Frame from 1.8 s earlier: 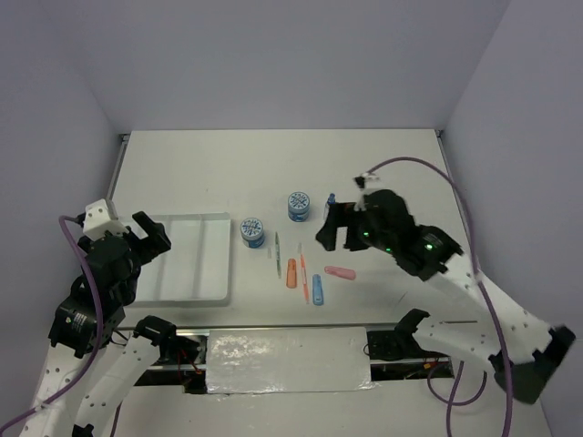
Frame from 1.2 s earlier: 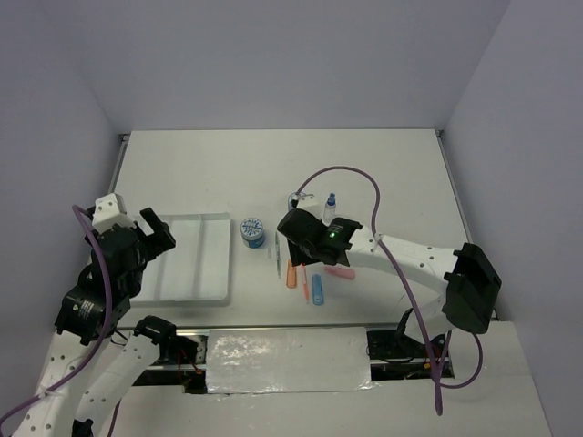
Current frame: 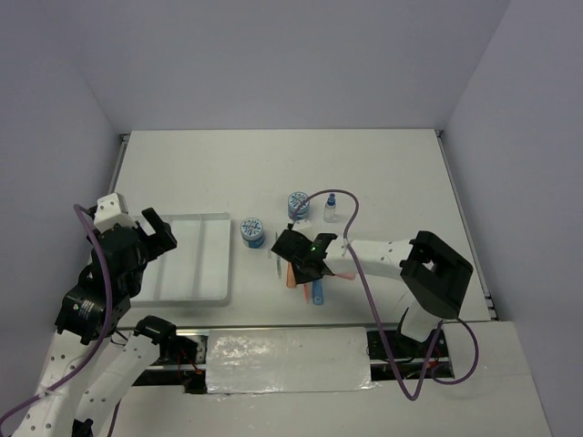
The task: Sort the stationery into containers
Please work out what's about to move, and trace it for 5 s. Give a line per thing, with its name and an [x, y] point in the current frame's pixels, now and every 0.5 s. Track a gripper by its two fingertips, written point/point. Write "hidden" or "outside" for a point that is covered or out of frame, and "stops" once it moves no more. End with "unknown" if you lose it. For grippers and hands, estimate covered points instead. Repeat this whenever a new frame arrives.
orange pen: [304, 278] [315, 263] [325, 248] [340, 250] [346, 254] [344, 256] [342, 257] [334, 258] [312, 264] [291, 265] [286, 255]
clear pen cap: [269, 252] [269, 252] [269, 252] hidden hidden hidden hidden hidden hidden [274, 208] [277, 210]
robot's left gripper: [133, 237]/[168, 223] [134, 237]/[169, 223] [186, 226]/[219, 219] [247, 251]/[272, 251] [256, 245]/[274, 244] [261, 247]/[276, 246] [263, 251]/[273, 251] [271, 253]/[271, 253] [280, 219]/[280, 219] [274, 208]/[274, 208] [276, 211]/[276, 211]
robot's right gripper: [302, 277]/[310, 275] [305, 279]/[307, 278] [320, 247]/[322, 247] [347, 249]/[349, 249] [343, 256]/[345, 256] [342, 257]/[344, 256] [341, 258]/[343, 258] [338, 260]/[340, 260] [309, 268]/[310, 267] [288, 267]/[290, 266] [285, 257]/[286, 256]

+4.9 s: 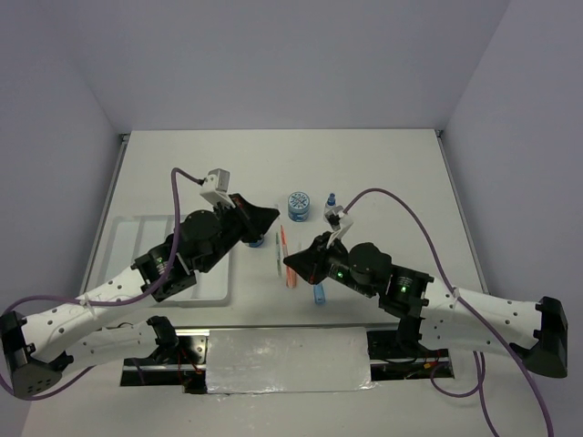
orange pen: [286, 256] [284, 254] [285, 252] [285, 249] [286, 242] [283, 237] [278, 237] [278, 241] [280, 247] stops
clear pen cap: [277, 209] [278, 210] [280, 211] [281, 212] [281, 207] [276, 206] [271, 208] [274, 212] [276, 220] [276, 222] hidden
robot's left gripper: [276, 210]/[276, 210] [278, 211]/[278, 211] [279, 213]/[279, 213] [281, 213]/[281, 213] [282, 210]/[282, 210] [277, 208]/[284, 210] [280, 212]/[283, 213] [286, 222]/[289, 224] [284, 221]/[292, 232] [276, 206]/[294, 226] [282, 211]/[288, 217]
robot's right gripper: [285, 257]/[286, 257] [283, 256]/[285, 255] [283, 254]/[285, 253] [283, 247]/[284, 246] [285, 238]/[287, 238] [277, 239]/[279, 238] [277, 239]/[278, 238] [270, 246]/[275, 239] [270, 245]/[271, 243] stops

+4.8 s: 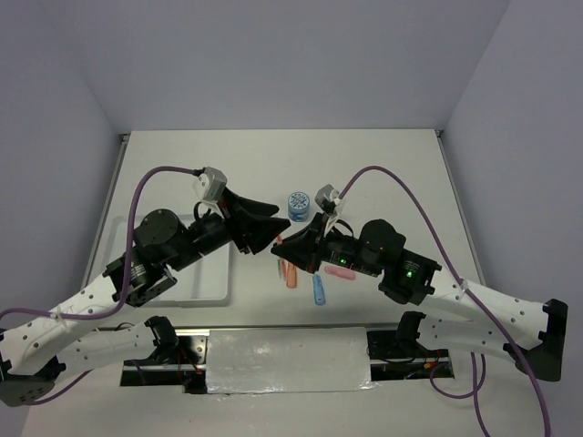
orange pen: [281, 249] [281, 249] [274, 234] [273, 236] [255, 235] [217, 223] [216, 248] hidden hidden hidden hidden
clear pen cap: hidden hidden hidden hidden [244, 208] [217, 198] hidden hidden hidden hidden hidden
robot's left gripper: [277, 207]/[290, 221] [284, 214]/[286, 216] [276, 201]/[278, 203] [278, 203]/[280, 204] [208, 192]/[242, 186] [146, 218]/[179, 205] [155, 229]/[189, 220] [144, 232]/[178, 225] [200, 241]/[236, 241] [206, 243]/[241, 244] [206, 245]/[241, 247]
robot's right gripper: [271, 246]/[273, 244] [272, 248]/[273, 246] [265, 230]/[267, 228] [271, 231]/[273, 229] [250, 233]/[252, 231] [213, 215]/[215, 215] [212, 244]/[220, 244] [218, 237]/[237, 237] [291, 225]/[306, 227] [298, 238]/[311, 239] [300, 245]/[307, 245]

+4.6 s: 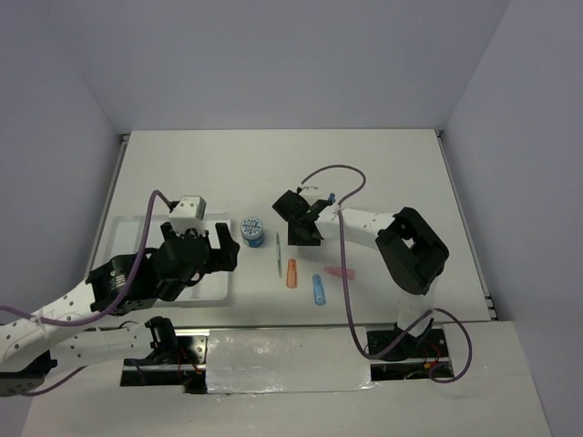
green pen: [278, 255] hidden hidden [278, 255] [278, 255] [277, 255] [275, 256] [293, 260] [302, 262] stops
clear pen cap: [300, 248] hidden hidden hidden hidden hidden hidden [327, 213] [322, 215] [316, 218] [314, 221]
robot's left gripper: [204, 243]/[239, 244] [208, 246]/[243, 248] [227, 253]/[261, 255] [261, 250]/[290, 248] [267, 255]/[289, 253] [272, 258]/[281, 257] [272, 258]/[276, 258] [291, 258]/[294, 259] [307, 268]/[308, 269] [306, 267]/[307, 268] [302, 266]/[304, 267]
robot's right gripper: [297, 241]/[311, 241] [301, 245]/[306, 245] [307, 243]/[307, 243] [336, 217]/[336, 217] [346, 224]/[346, 224] [344, 228]/[344, 228] [337, 229]/[337, 229] [332, 209]/[332, 209] [314, 213]/[314, 213] stops

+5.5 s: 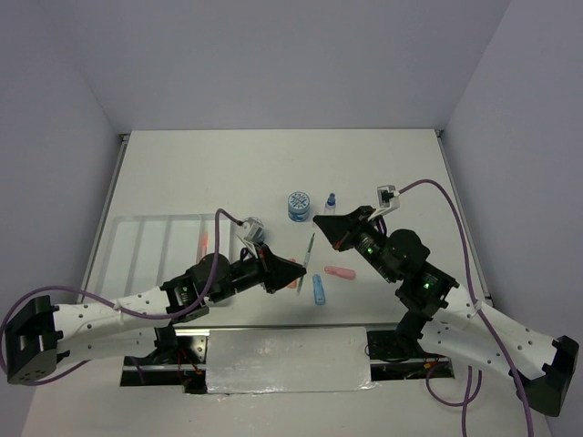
green pen: [306, 264] [306, 263] [304, 262] [304, 261] [304, 260] [304, 259] [304, 259] [304, 258] [302, 257] [299, 257] [295, 256]
clear pen cap: [314, 221] [313, 223] [313, 224] [313, 224] [314, 223] [314, 222] [314, 221] [313, 221] [311, 221] [306, 225] [302, 228]
robot's left gripper: [303, 267]/[305, 269] [303, 265]/[305, 266] [301, 265]/[302, 266] [300, 263]/[302, 264] [300, 262]/[301, 263] [301, 262]/[302, 263] [301, 261]/[303, 263] [301, 261]/[303, 262] [300, 259]/[302, 261] [299, 259]/[301, 260] [293, 258]/[295, 259]
robot's right gripper: [316, 215]/[316, 215] [314, 217]/[314, 217] [313, 218]/[313, 218] [314, 218]/[314, 218] [315, 217]/[315, 217] [315, 216]/[315, 216] [316, 214]/[316, 214] [316, 211]/[316, 211] [314, 216]/[314, 216] [310, 222]/[310, 222] [302, 226]/[302, 226]

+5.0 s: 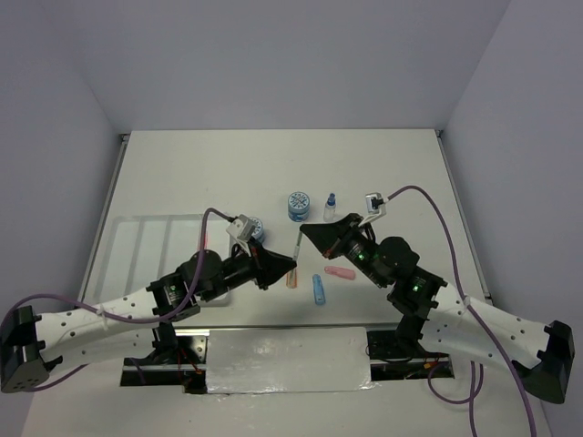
green pen: [295, 257] [296, 247] [293, 248] [294, 248] [293, 250] [275, 253] [235, 244] [207, 249] [212, 258] stops
clear pen cap: [302, 229] [302, 220] [297, 221] [299, 221] [298, 223] [304, 268] [305, 293] [309, 297] hidden hidden hidden
robot's left gripper: [293, 258]/[295, 259] [294, 249]/[296, 251] [298, 246]/[304, 253] [303, 251]/[305, 254] [302, 256]/[304, 259] [293, 259]/[295, 262] [239, 238]/[242, 238] [216, 247]/[219, 248] [220, 255]/[223, 256] stops
robot's right gripper: [302, 226]/[302, 226] [292, 237]/[296, 234] [291, 241]/[292, 241] [288, 243]/[294, 236] [288, 222]/[289, 221] [299, 225]/[300, 224] [318, 220]/[332, 218] [310, 280]/[328, 282] [302, 288]/[320, 294] [299, 288]/[315, 294] [302, 293]/[315, 297]

